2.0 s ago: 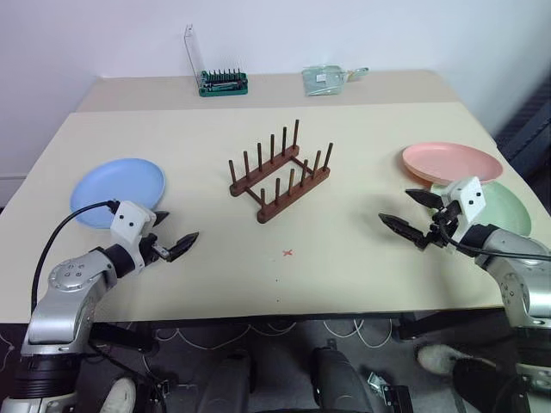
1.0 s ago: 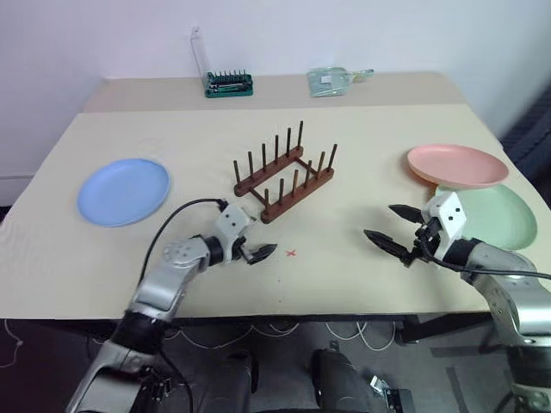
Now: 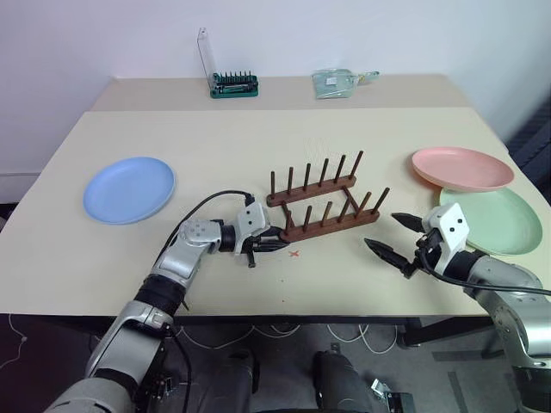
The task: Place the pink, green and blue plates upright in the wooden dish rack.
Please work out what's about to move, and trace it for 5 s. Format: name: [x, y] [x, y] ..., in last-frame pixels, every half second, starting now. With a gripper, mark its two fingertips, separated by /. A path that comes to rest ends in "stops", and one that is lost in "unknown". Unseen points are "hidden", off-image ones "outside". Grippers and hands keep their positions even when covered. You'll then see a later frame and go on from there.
wooden dish rack: [325, 201] [313, 201] [320, 199] [316, 187] [316, 182] [318, 180] [319, 179] [325, 180] stops
pink plate: [462, 169] [444, 162] [456, 167] [449, 168] [447, 166] [451, 164] [465, 152] [378, 73] [389, 116] [378, 145] [373, 150]
green plate: [491, 220] [473, 210] [484, 217] [478, 215] [476, 214] [479, 213] [481, 213] [490, 218] [490, 218] [489, 218] [486, 213]
blue plate: [129, 190] [113, 198] [125, 194] [122, 196] [119, 197] [118, 196] [120, 195] [127, 192] stops
left gripper: [285, 231]/[290, 244] [254, 225]/[263, 251] [288, 255]/[289, 258] [282, 220]/[284, 223] [274, 215]/[276, 218] [275, 225]/[277, 228] [295, 239]/[298, 243] [292, 230]/[294, 233] [293, 233]/[294, 236] [293, 233]/[295, 236] [298, 236]/[300, 239]
right gripper: [363, 239]/[390, 214] [368, 241]/[381, 227] [350, 225]/[354, 223] [343, 219]/[346, 216] [399, 194]/[423, 171] [465, 176]/[471, 163] [472, 179]/[474, 175] [376, 111]/[381, 108] [386, 132]/[390, 130] [379, 145]/[400, 140] [430, 208]/[463, 189]

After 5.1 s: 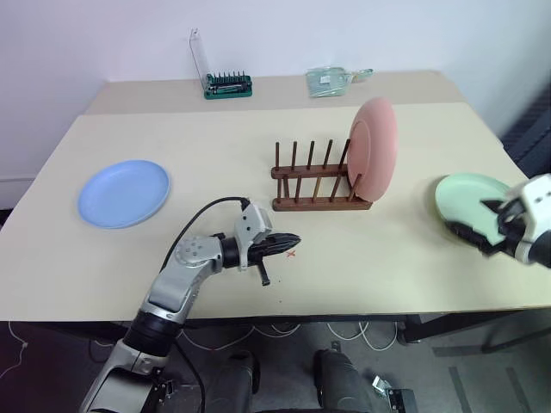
green plate: [486, 212] [489, 199] [483, 136] [375, 68] [342, 130] [336, 149] [335, 150] [337, 150] [338, 150] [336, 149] [332, 148]
blue plate: [123, 194] [122, 194] [122, 195] [128, 191] [125, 192] [122, 194] [124, 193] [129, 189] [134, 185] [187, 133] [249, 67]
left gripper: [300, 237]/[301, 240] [308, 243]/[310, 247] [307, 243]/[309, 246] [304, 242]/[305, 245] [295, 239]/[297, 242] [296, 236]/[298, 239] [277, 224]/[280, 227] [191, 215]/[193, 219] [104, 206]/[107, 211] [142, 138]/[143, 141] [194, 56]/[192, 59]
right gripper: [443, 223]/[479, 201] [473, 223]/[477, 217] [467, 158]/[472, 153] [381, 79]/[388, 76] [345, 127]/[350, 125] [336, 132]/[346, 127] [332, 134]/[357, 117] [324, 162]/[345, 135] [316, 191]/[333, 152] [293, 179]/[305, 134] [265, 163]/[269, 111]

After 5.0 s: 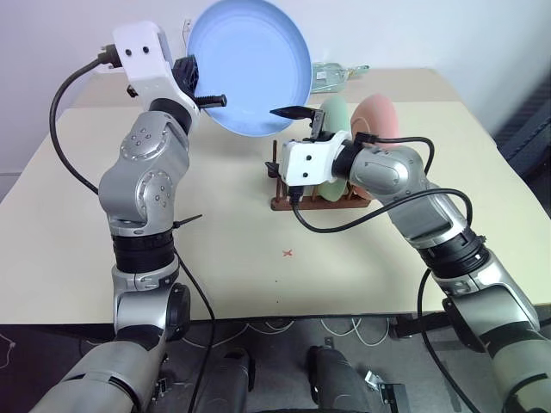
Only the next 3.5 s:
blue plate: [249, 67] [261, 75] [260, 86] [259, 103] [270, 128] [280, 148] [286, 149] [291, 150]
left gripper: [194, 56]/[192, 59] [207, 60]/[205, 63] [210, 126]/[211, 139] [210, 197]/[234, 215] [217, 200]/[240, 220] [223, 202]/[245, 224] [216, 202]/[239, 223] [210, 202]/[233, 223]
right gripper: [265, 163]/[269, 111] [263, 141]/[261, 134] [255, 128]/[257, 124] [248, 117]/[255, 116] [254, 122]/[269, 122] [257, 131]/[283, 128] [316, 148]/[344, 127] [364, 162]/[393, 127]

